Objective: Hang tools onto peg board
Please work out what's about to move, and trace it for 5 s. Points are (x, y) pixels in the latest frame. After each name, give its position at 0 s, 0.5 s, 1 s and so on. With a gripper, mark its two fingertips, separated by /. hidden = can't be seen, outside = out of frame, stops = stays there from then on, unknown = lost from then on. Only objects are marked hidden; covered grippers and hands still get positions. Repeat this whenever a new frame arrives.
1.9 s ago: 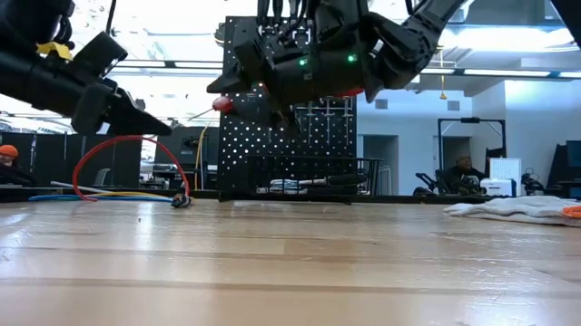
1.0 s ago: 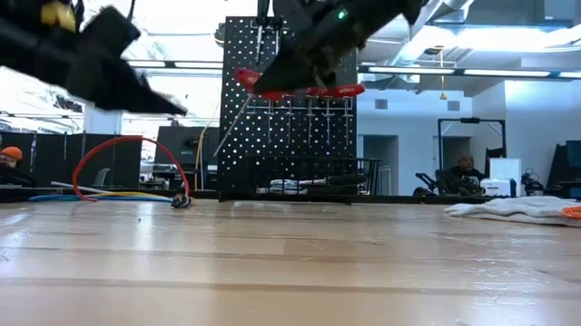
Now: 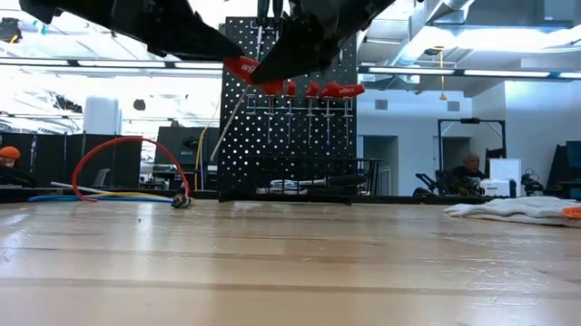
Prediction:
red T-handle hex key: (246, 96) (247, 98) (246, 99) (242, 108) (240, 108) (249, 70) (256, 44) (257, 71) (258, 85) (254, 102) (251, 104)
left gripper: (244, 55)/(234, 58) (245, 62)/(238, 65) (243, 67)/(238, 70) (239, 79)/(235, 78) (238, 81)/(235, 79) (246, 48)/(243, 46) (254, 27)/(250, 25) (258, 54)/(254, 51) (258, 66)/(253, 63) (249, 65)/(237, 66) (204, 42)/(195, 44)
right gripper: (251, 81)/(253, 77) (252, 82)/(255, 78) (256, 81)/(258, 76) (280, 81)/(277, 73) (304, 85)/(297, 74) (331, 106)/(325, 96) (353, 123)/(347, 114) (354, 122)/(348, 113) (355, 122)/(348, 113) (371, 101)/(366, 92) (434, 18)/(438, 8)

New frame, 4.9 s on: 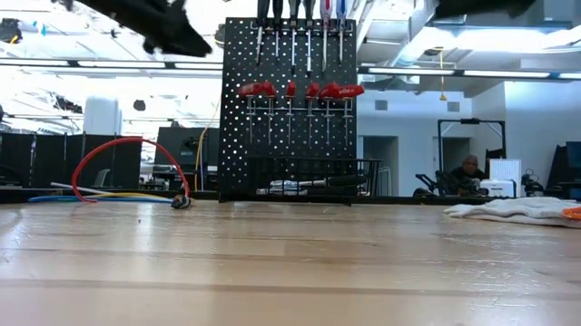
left gripper: (212, 49)/(203, 54) (168, 16)/(163, 2) (167, 26)/(161, 12) (166, 37)/(160, 22) (165, 41)/(160, 26) (166, 44)/(160, 30) (164, 52)/(158, 39) (161, 63)/(153, 50) (158, 73)/(149, 62) (157, 79)/(148, 66) (157, 80)/(149, 66)
right gripper: (434, 18)/(438, 8) outside outside outside outside (494, 36)/(501, 44) (487, 43)/(493, 49) (477, 55)/(480, 56) (466, 66)/(468, 63) (482, 67)/(484, 63) (481, 69)/(483, 65)

